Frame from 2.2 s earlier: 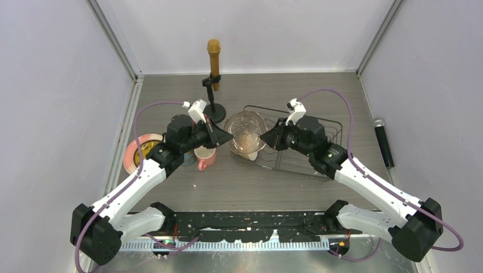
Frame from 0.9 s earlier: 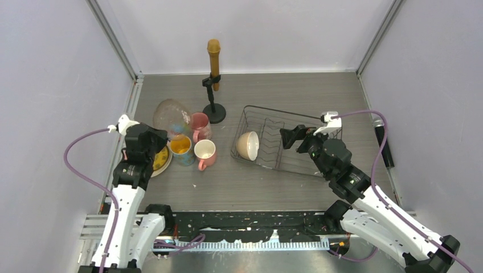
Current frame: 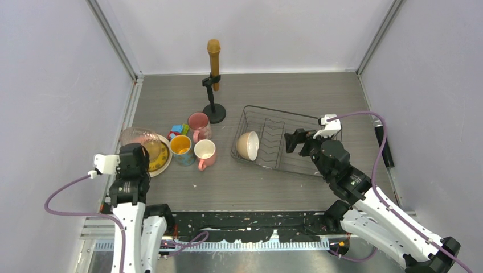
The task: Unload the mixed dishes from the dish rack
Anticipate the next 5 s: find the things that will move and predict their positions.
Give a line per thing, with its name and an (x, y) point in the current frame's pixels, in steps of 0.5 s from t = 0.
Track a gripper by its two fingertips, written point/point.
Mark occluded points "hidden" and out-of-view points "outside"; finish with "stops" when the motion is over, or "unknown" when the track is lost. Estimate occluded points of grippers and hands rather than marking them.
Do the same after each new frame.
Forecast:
clear glass plate: (140, 145) (144, 155) (149, 155) stops
robot's left gripper: (139, 159)/(140, 158) (143, 169)/(143, 168) (146, 168)/(146, 168) (148, 170)/(148, 166) (148, 177)/(150, 156) (140, 168)/(146, 145) (177, 125)/(197, 113) (225, 128)/(248, 133) (235, 129)/(252, 137) (238, 133)/(248, 138) (241, 134)/(248, 138)
robot's right gripper: (286, 134)/(309, 133) (284, 138)/(307, 136) (278, 140)/(300, 138) (274, 143)/(295, 141) (270, 144)/(291, 142) (269, 145)/(289, 142) (274, 136)/(296, 136) (288, 135)/(310, 139) (293, 136)/(316, 141) (296, 138)/(319, 143) (297, 139)/(320, 144)

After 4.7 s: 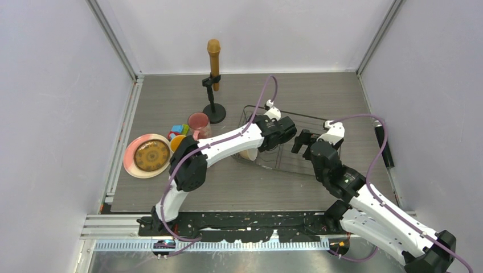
beige bowl with white inside: (248, 146) (248, 146) (248, 146) (249, 139) (249, 132) (233, 125) (210, 117) (187, 110) (168, 112) (152, 115) (151, 116)
robot's left gripper: (240, 133)/(248, 138) (243, 134)/(248, 137) (243, 136)/(245, 138) (243, 132)/(245, 134) (242, 127)/(244, 128) (237, 119)/(239, 120) (202, 120)/(204, 119) (177, 116)/(179, 115) (144, 126)/(145, 124) stops
robot's right gripper: (297, 138)/(320, 143) (298, 139)/(321, 144) (301, 139)/(324, 145) stops

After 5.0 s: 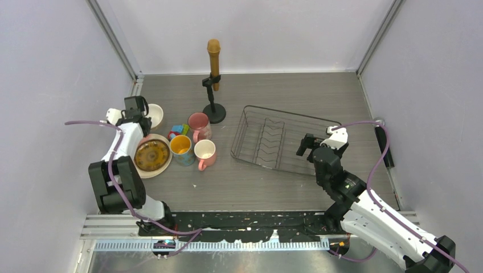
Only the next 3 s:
robot's left gripper: (144, 130)/(145, 128) (148, 134)/(149, 132) (149, 134)/(150, 129) (144, 135)/(149, 114) (151, 114)/(167, 96) (159, 136)/(180, 124) (155, 137)/(177, 125)
robot's right gripper: (303, 140)/(327, 145) (303, 139)/(326, 145) (301, 140)/(325, 144) (301, 139)/(325, 144) (303, 140)/(327, 145) (311, 140)/(336, 147) (313, 137)/(338, 144)

